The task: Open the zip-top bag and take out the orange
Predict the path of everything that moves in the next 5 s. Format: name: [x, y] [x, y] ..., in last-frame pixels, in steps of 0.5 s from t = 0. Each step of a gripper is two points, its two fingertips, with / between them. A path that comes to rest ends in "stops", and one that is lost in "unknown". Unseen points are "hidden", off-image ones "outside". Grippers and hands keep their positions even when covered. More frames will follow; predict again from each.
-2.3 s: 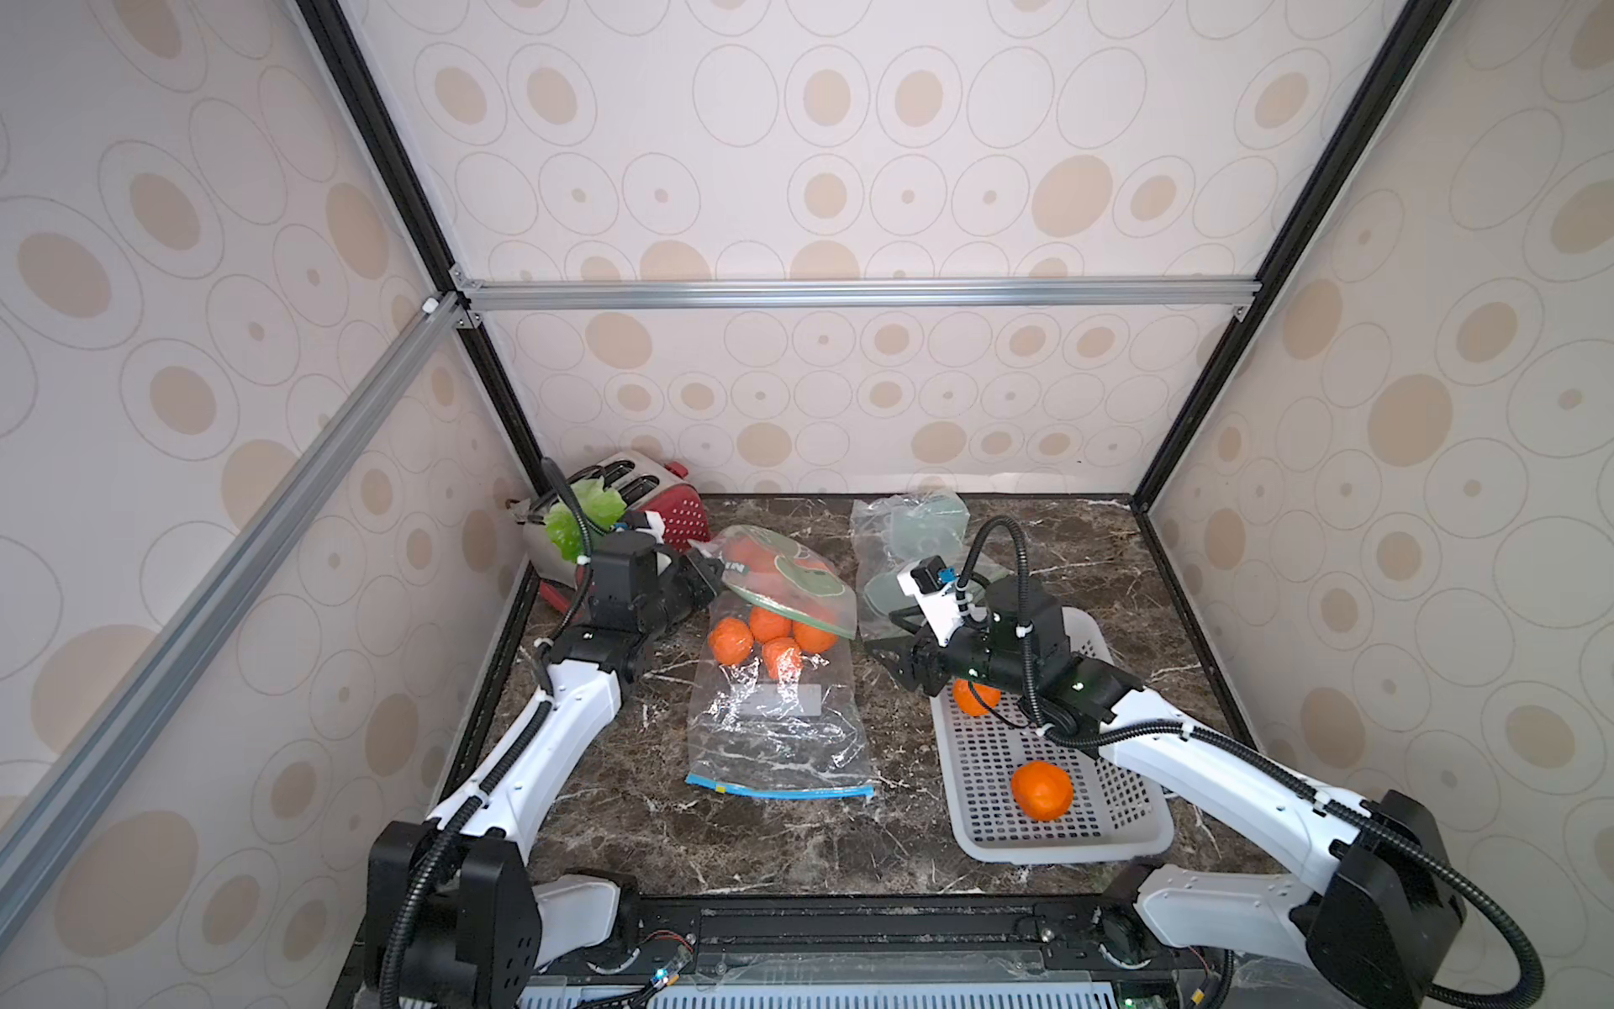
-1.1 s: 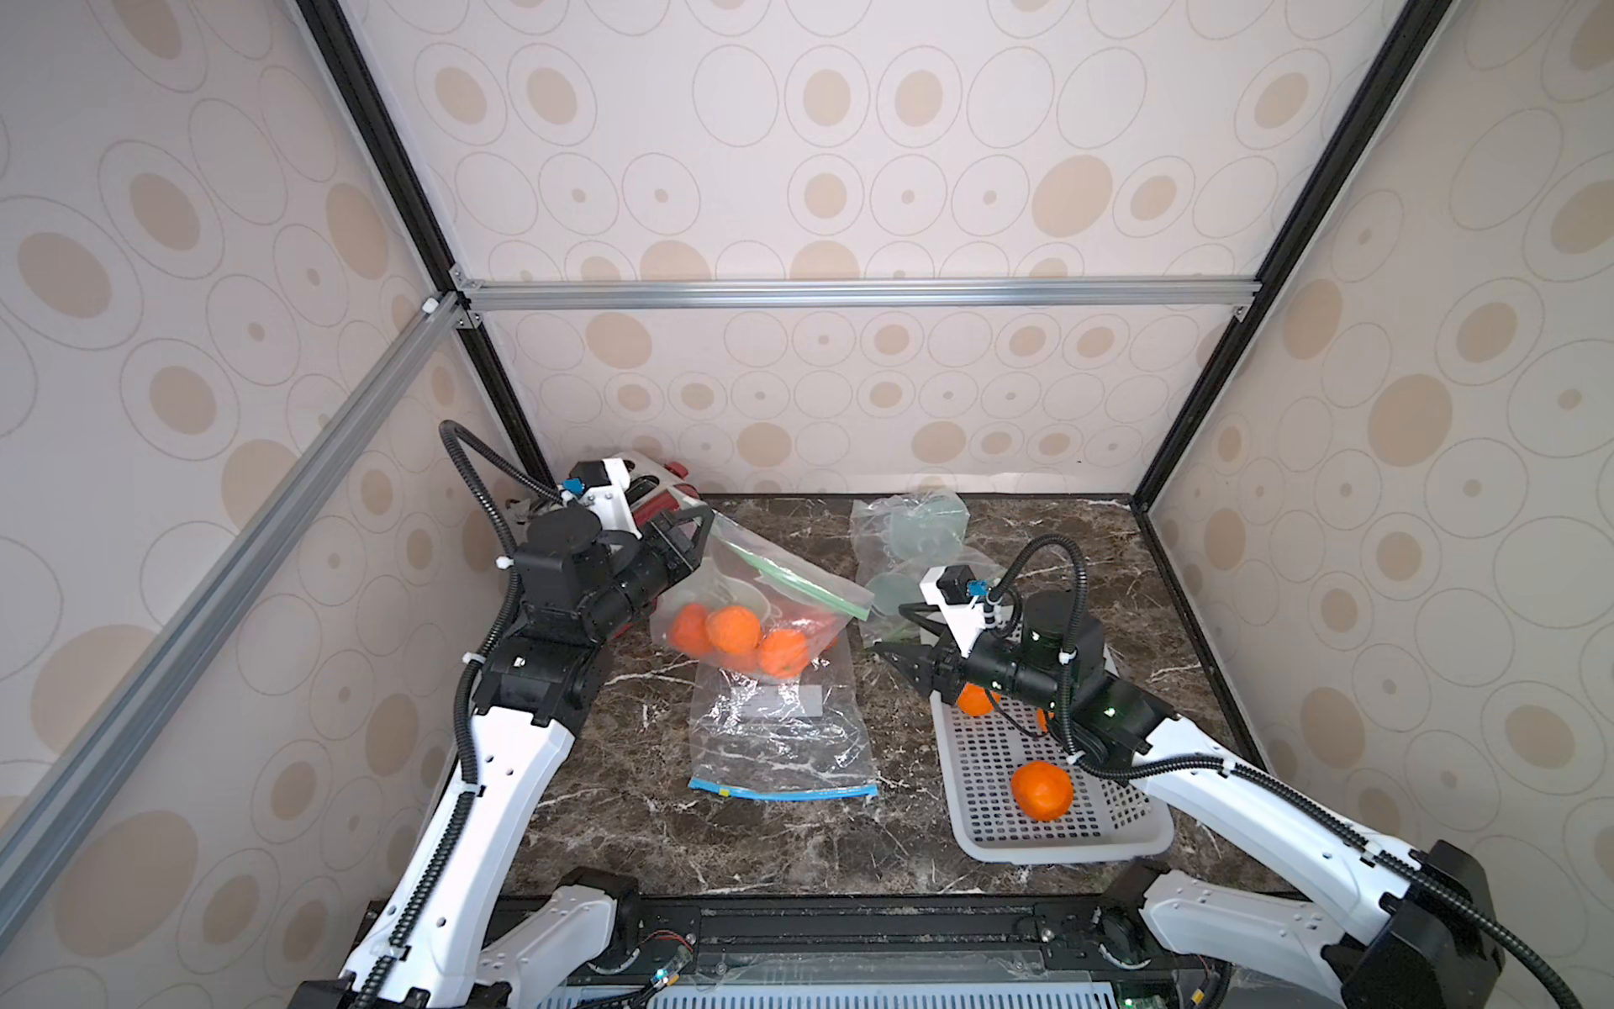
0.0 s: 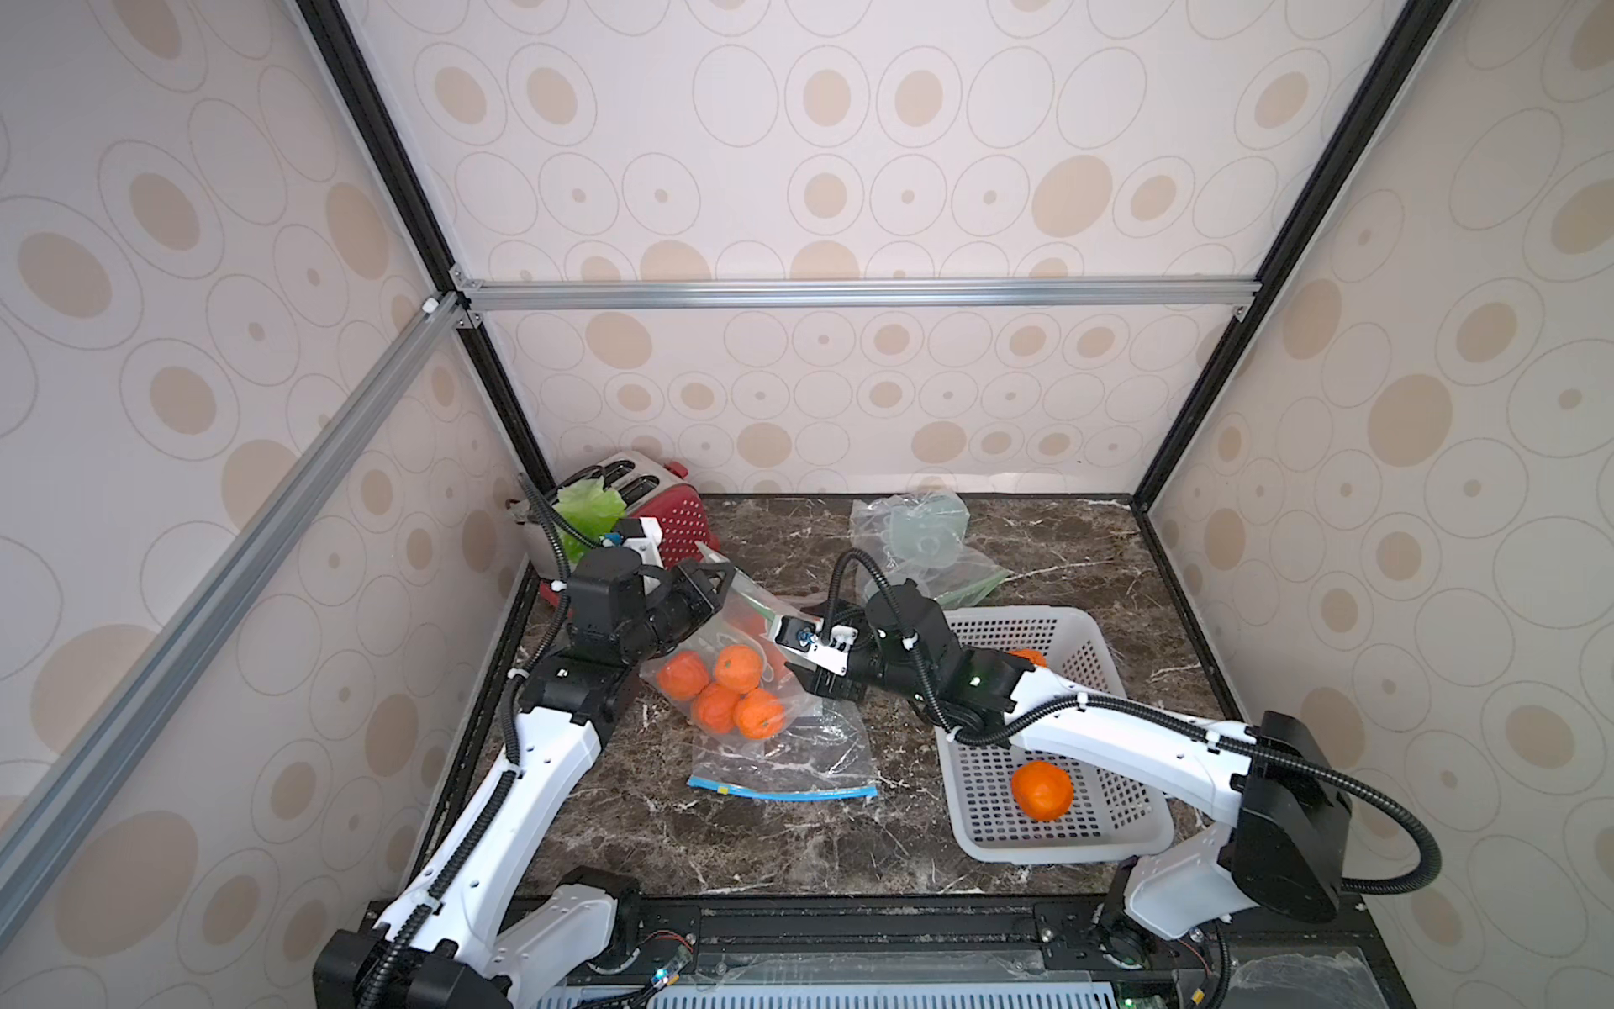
green-print zip-top bag: [734, 663] [771, 678] [835, 704] stops
orange: [759, 714] [807, 718] [900, 719] stops
orange: [736, 666] [768, 687] [835, 726] stops
robot's left gripper: [732, 572]/[734, 569] [690, 567]/[738, 549] [705, 593]/[750, 629] [731, 664]/[749, 696] [742, 658]/[748, 669] [747, 661]/[747, 662] stops
robot's right gripper: [785, 657]/[801, 608] [813, 629]/[815, 623] [867, 614]/[867, 614] [865, 613]/[865, 613] [863, 615]/[863, 615] [859, 643]/[868, 599] [793, 643]/[786, 592] [746, 665]/[737, 628] [750, 670]/[745, 649] [748, 657]/[748, 653] [758, 651]/[757, 647]

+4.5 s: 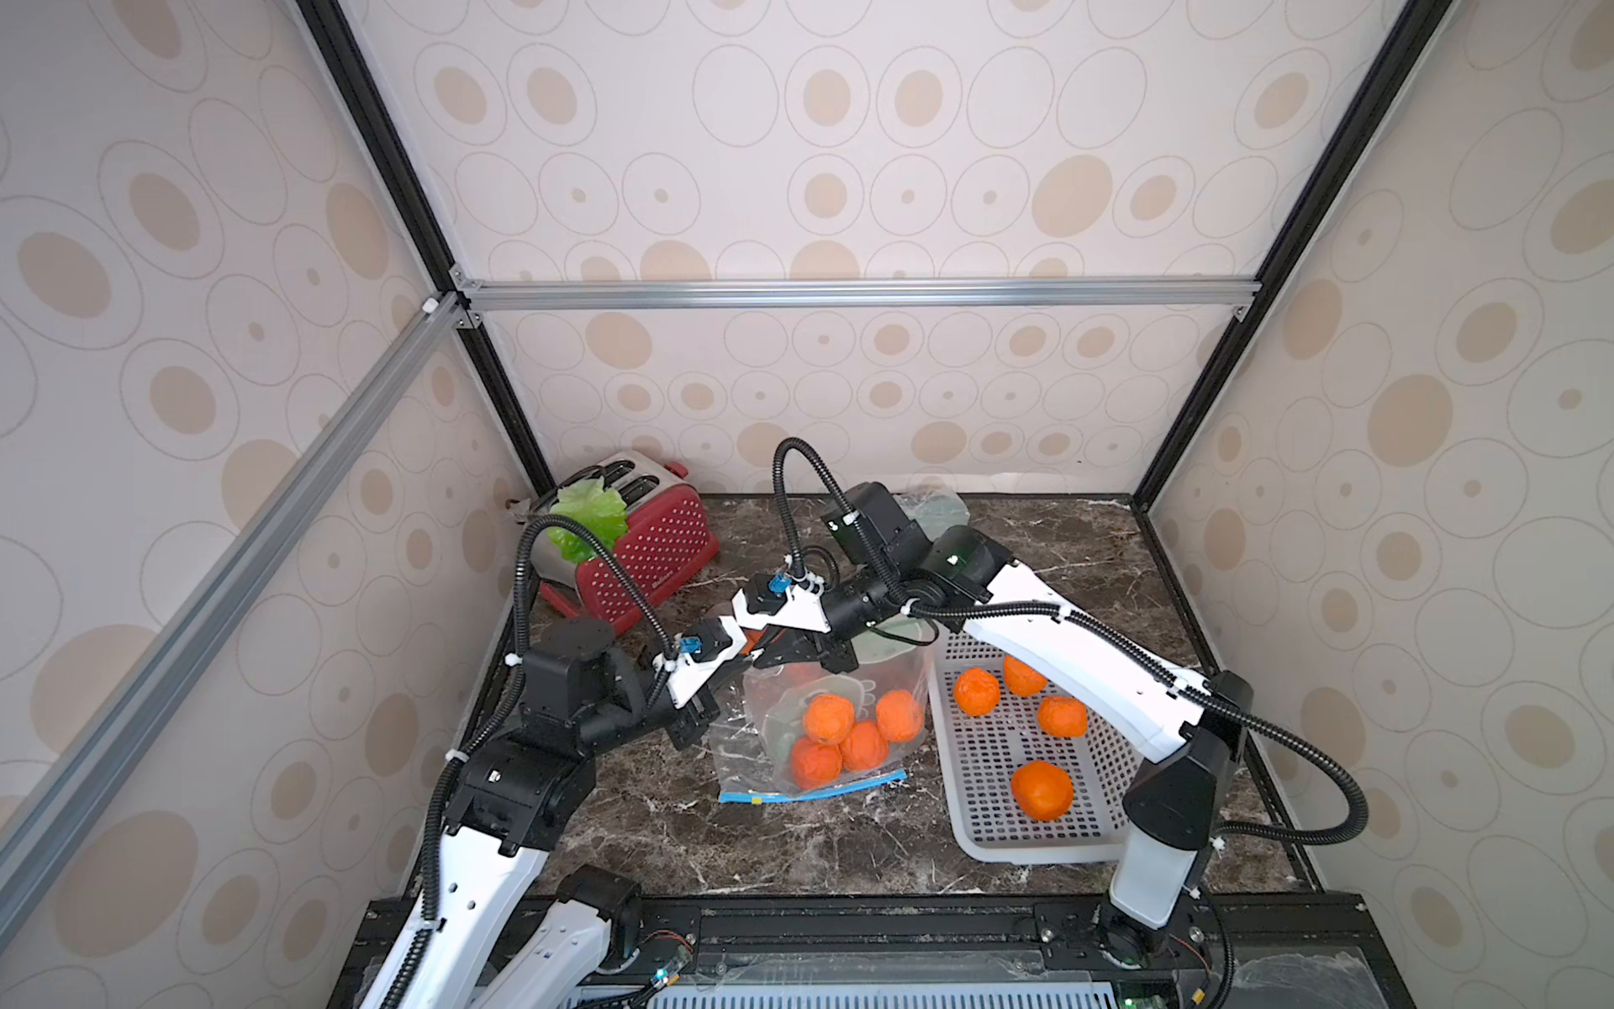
robot's left gripper: [748, 663]/[749, 664] [749, 654]/[749, 654] [738, 649]/[739, 650] [731, 645]/[731, 646] [723, 645]/[724, 646] [719, 646]/[720, 646] [715, 647]/[716, 648] [675, 600]/[739, 659] [766, 607]/[799, 656] [776, 623]/[805, 662] [797, 641]/[797, 642]
robot's right gripper: [748, 657]/[748, 653] [758, 651]/[757, 647] [798, 639]/[798, 635] [866, 630]/[866, 625] [899, 626]/[899, 621] [914, 625]/[915, 620] [919, 623]/[919, 618] [905, 625]/[905, 621] [900, 656]/[899, 651] [896, 662]/[896, 658] [894, 675]/[892, 645]

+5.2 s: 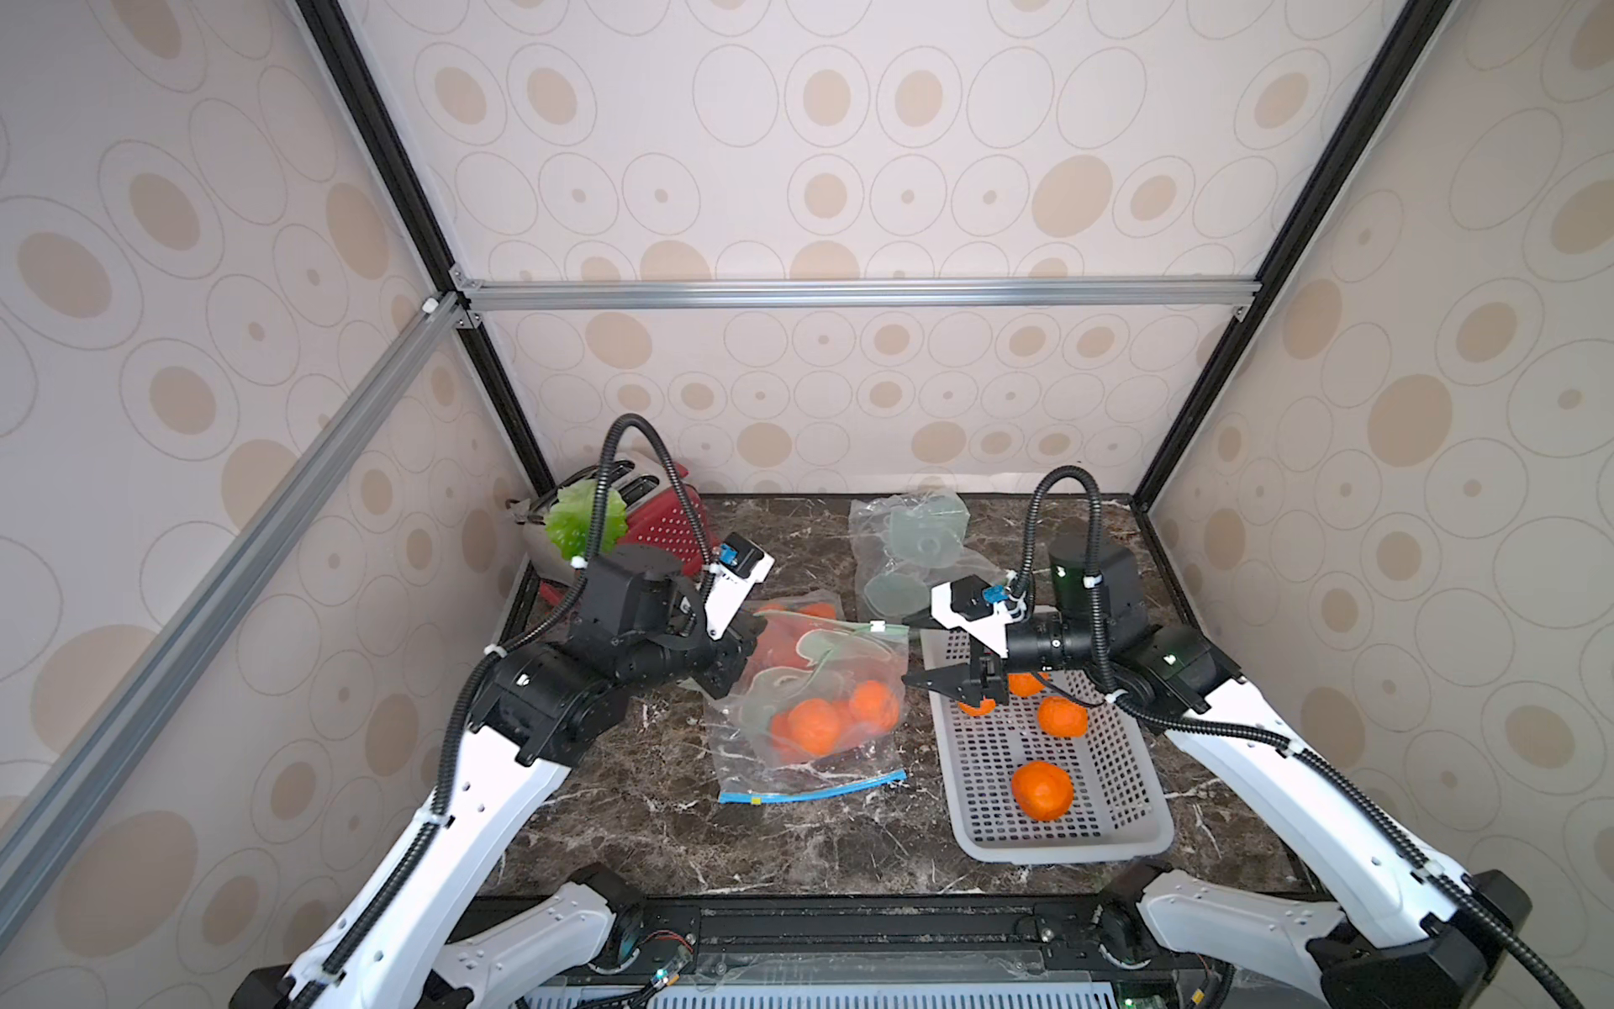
green-print zip-top bag: [820, 689] [682, 682] [717, 742] [759, 764] [761, 767] [765, 767] [769, 767] [781, 764] [800, 764] [795, 768] [784, 772]
orange: [873, 706] [710, 704] [692, 774] [748, 771] [742, 772] [734, 776] [737, 778] [758, 777] [789, 771] [804, 783] [793, 802]
orange: [815, 724] [657, 707] [663, 760] [727, 752] [719, 742] [714, 732] [720, 728] [741, 721] [772, 714] stops
robot's left gripper: [763, 624]/[764, 624] [657, 630]/[657, 630] [772, 690]/[773, 690] [826, 680]/[829, 681] [677, 679]/[732, 672] [628, 769]/[680, 745] [657, 769]/[675, 759] [704, 747]/[705, 747] [747, 708]/[748, 708] [723, 741]/[723, 740] [721, 747]/[721, 747]
robot's right gripper: [897, 679]/[900, 625] [892, 633]/[905, 583] [842, 718]/[844, 690] [804, 706]/[813, 692] [805, 754]/[813, 727] [814, 797]/[815, 760] [812, 794]/[813, 755] [814, 798]/[815, 758] [836, 795]/[840, 747] [832, 805]/[838, 760] [803, 816]/[808, 764]

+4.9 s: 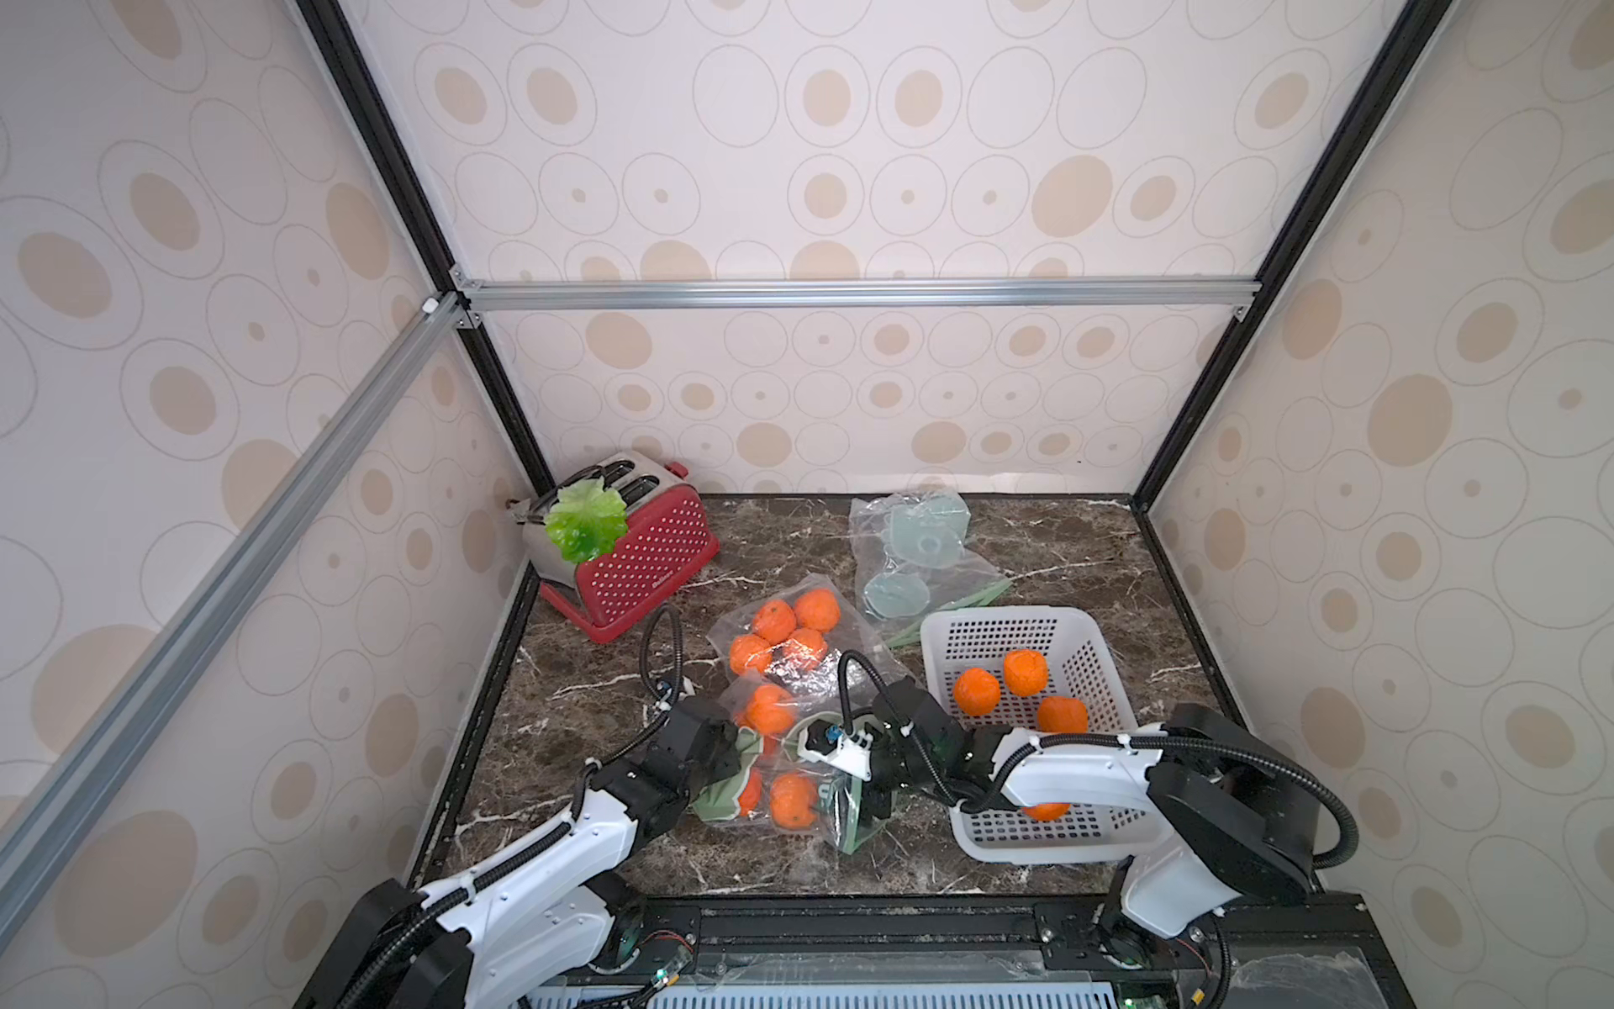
orange: [794, 800] [789, 807] [789, 797] [825, 772] [866, 757] [902, 754] [958, 706] [977, 702] [981, 715] [999, 751] [999, 749]
orange: [769, 711] [772, 719] [772, 714] [750, 710] [743, 715] [733, 719] stops
robot's left gripper: [719, 743]/[719, 743] [724, 748]/[725, 748] [710, 746]/[711, 746] [683, 740]/[684, 740] [672, 733]/[673, 733] stops
robot's right gripper: [810, 808]/[815, 757] [796, 842]/[797, 787] [794, 823]/[796, 780] [828, 789]/[834, 748] [858, 781]/[868, 740] [901, 782]/[915, 743] [949, 730]/[974, 702] [975, 731]/[1006, 713] [967, 744]/[1012, 723] [913, 744]/[931, 725] [875, 795]/[880, 786]

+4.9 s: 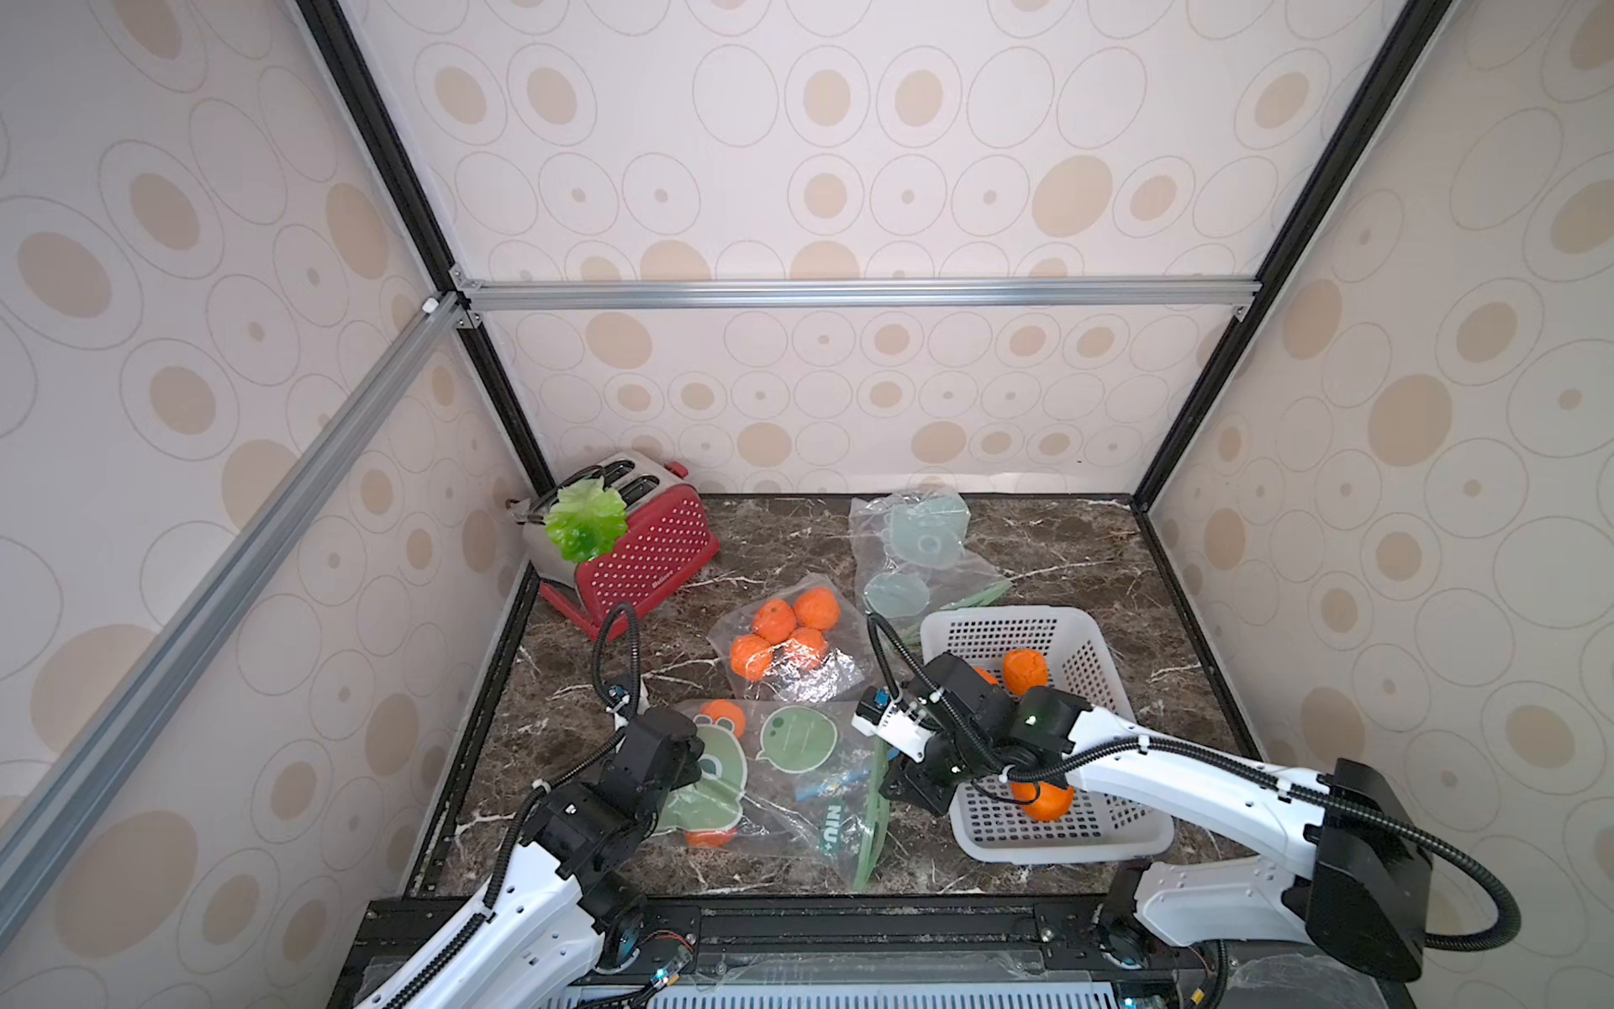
orange: [721, 721] [721, 723] [721, 724] [727, 720] [739, 717] [743, 741] [752, 762] [776, 762] [783, 762] [780, 760] [796, 752]
robot's left gripper: [667, 737]/[667, 737] [665, 739]/[666, 739] [677, 740]/[678, 740] [711, 741]/[711, 741] [725, 702]/[726, 702] [695, 719]/[695, 719] [695, 779]/[695, 779] [749, 768]/[749, 768] [759, 767]/[760, 767] [759, 764]/[759, 764] [733, 761]/[734, 761]
robot's right gripper: [879, 793]/[884, 783] [879, 806]/[883, 798] [826, 795]/[834, 778] [805, 790]/[817, 765] [831, 795]/[845, 765] [834, 802]/[846, 771] [828, 824]/[835, 791] [812, 802]/[825, 760] [792, 788]/[808, 743] [773, 779]/[788, 735] [792, 771]/[806, 728]

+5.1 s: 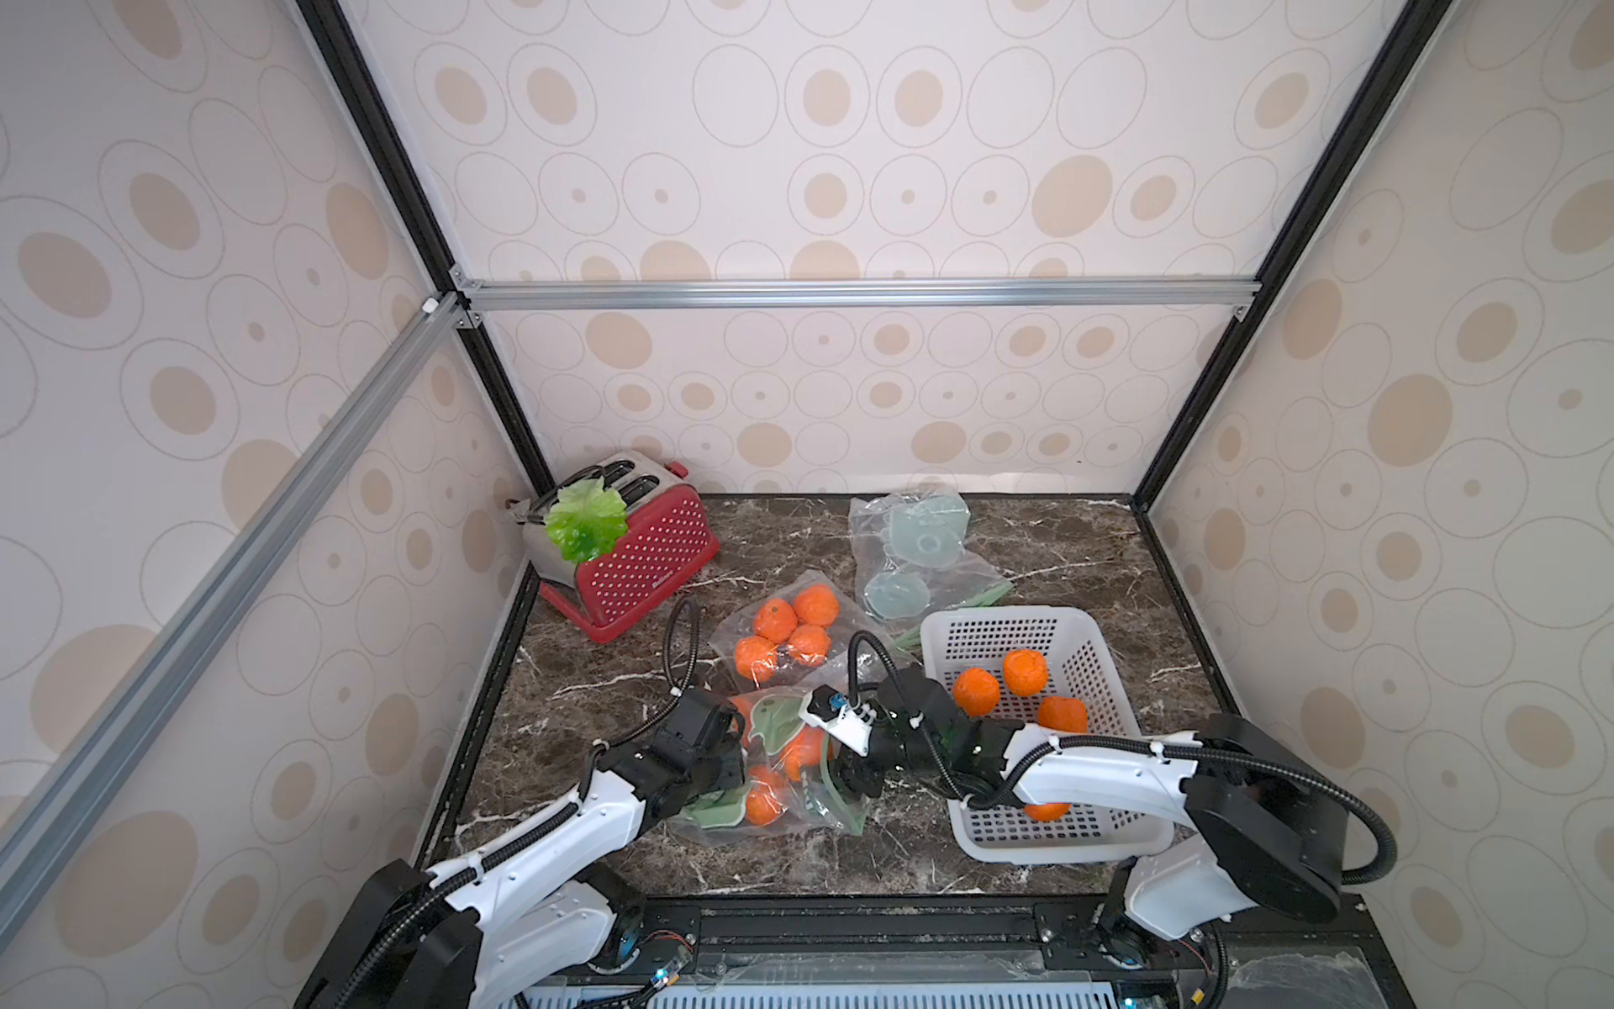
orange: [802, 749] [852, 755] [937, 694] [966, 654] [966, 658] [963, 671] [963, 680] stops
robot's left gripper: [725, 758]/[725, 758] [702, 746]/[703, 746] [696, 744]/[697, 744] [696, 746]/[696, 746] [696, 744]/[696, 744] [694, 746]/[695, 746] [694, 748]/[695, 748] [692, 751]/[693, 751] [688, 761]/[689, 761] [702, 767]/[703, 766] [721, 767]/[721, 767]
robot's right gripper: [802, 769]/[816, 726] [844, 779]/[860, 737] [919, 709]/[953, 681] [973, 664]/[1013, 653] [948, 641]/[985, 633] [956, 674]/[992, 664] [954, 654]/[999, 643] [900, 716]/[914, 701] [854, 778]/[858, 765] [819, 787]/[824, 768] [784, 835]/[786, 791]

